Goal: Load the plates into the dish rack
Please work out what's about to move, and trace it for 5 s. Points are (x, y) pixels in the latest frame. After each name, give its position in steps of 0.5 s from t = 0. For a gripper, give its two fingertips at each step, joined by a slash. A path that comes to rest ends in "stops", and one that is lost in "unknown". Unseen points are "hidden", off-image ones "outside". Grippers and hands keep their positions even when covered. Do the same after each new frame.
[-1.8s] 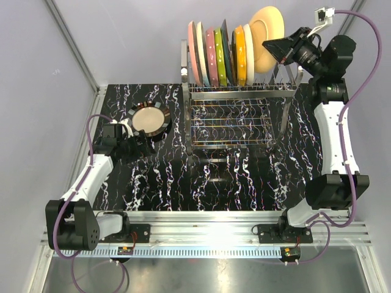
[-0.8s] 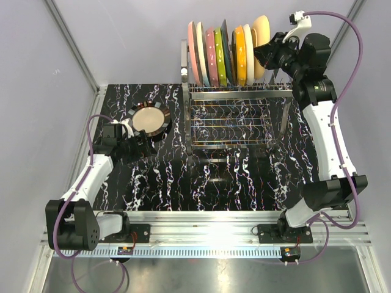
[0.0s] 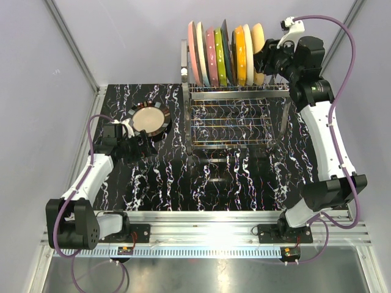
robot's left gripper: (140, 158)/(157, 152) (140, 158)/(157, 152) (140, 158)/(157, 152) (134, 159)/(151, 152) (129, 154)/(145, 143) (124, 151)/(135, 135) (127, 148)/(136, 133) (130, 140)/(136, 125) (132, 136)/(138, 123) (135, 133)/(139, 125) (137, 132)/(138, 130)
robot's right gripper: (250, 58)/(259, 56) (252, 50)/(266, 48) (255, 47)/(270, 44) (266, 78)/(276, 73) (231, 138)/(235, 131) (214, 171)/(218, 164) (214, 178)/(220, 170) (213, 177)/(220, 168) (213, 172)/(221, 164) (214, 171)/(221, 163) (218, 170)/(225, 163)

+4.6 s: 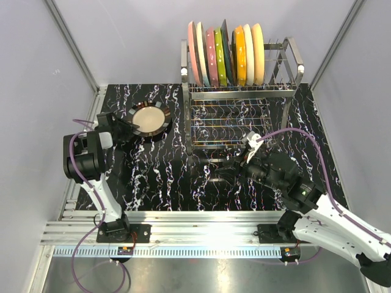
dark striped-rim plate with beige centre: (149, 120) (150, 120) (146, 130) (143, 141) (145, 152) (146, 156) (149, 158) (150, 158) (152, 158) (156, 159) (158, 163)
robot's left gripper: (136, 132)/(138, 127) (137, 133)/(138, 131) (133, 138)/(133, 137) (130, 146)/(130, 146) (132, 162)/(133, 162) (133, 166)/(134, 166) (134, 167)/(134, 166) (135, 166)/(135, 166) (137, 166)/(138, 166) (137, 156)/(139, 153) (134, 146)/(141, 134)
robot's right gripper: (216, 171)/(223, 163) (218, 171)/(225, 163) (208, 178)/(217, 167) (184, 198)/(193, 178) (164, 188)/(174, 167) (151, 186)/(160, 166) (147, 183)/(155, 164) (148, 180)/(155, 165) (151, 180)/(158, 167) (157, 172)/(157, 172) (158, 178)/(158, 178)

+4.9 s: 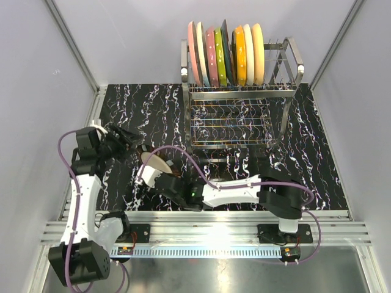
dark striped-rim plate with beige centre: (158, 162) (159, 164) (160, 129) (186, 74) (231, 36) (280, 25) (314, 24) (318, 26) (294, 33) (284, 36) (286, 37)
robot's left gripper: (135, 148)/(142, 136) (127, 132)/(137, 121) (128, 141)/(139, 130) (127, 144)/(140, 133) (128, 144)/(140, 132) (129, 146)/(142, 134) (130, 148)/(143, 137) (135, 151)/(149, 141) (136, 151)/(150, 142) stops
robot's right gripper: (158, 178)/(158, 177) (165, 181)/(165, 181) (164, 149)/(164, 149) (189, 106)/(189, 105) (219, 60)/(220, 60) (265, 45)/(265, 45) (306, 41)/(306, 41) (300, 47)/(301, 47) (286, 43)/(287, 43) (282, 48)/(282, 48) (292, 47)/(292, 47)

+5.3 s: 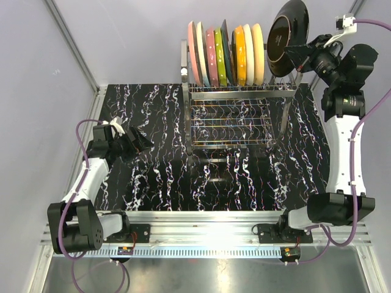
dark striped-rim plate with beige centre: (288, 38) (284, 43) (280, 46) (276, 48) (274, 49) stops
robot's left gripper: (139, 153)/(153, 144) (139, 154)/(153, 145) (140, 154)/(154, 145) (142, 154)/(155, 145) (142, 153)/(155, 145) (142, 153)/(155, 144) (143, 153)/(155, 145) (143, 153)/(156, 145) (140, 154)/(154, 145) (130, 145)/(147, 139) (133, 146)/(151, 143)
robot's right gripper: (287, 47)/(287, 47) (283, 53)/(283, 53) (282, 54)/(282, 54) (275, 58)/(276, 57) (267, 58)/(272, 56) (266, 61)/(273, 58) (266, 63)/(275, 59) (265, 67)/(281, 61) (270, 76)/(293, 68) (276, 121)/(297, 123) (275, 140)/(293, 149)

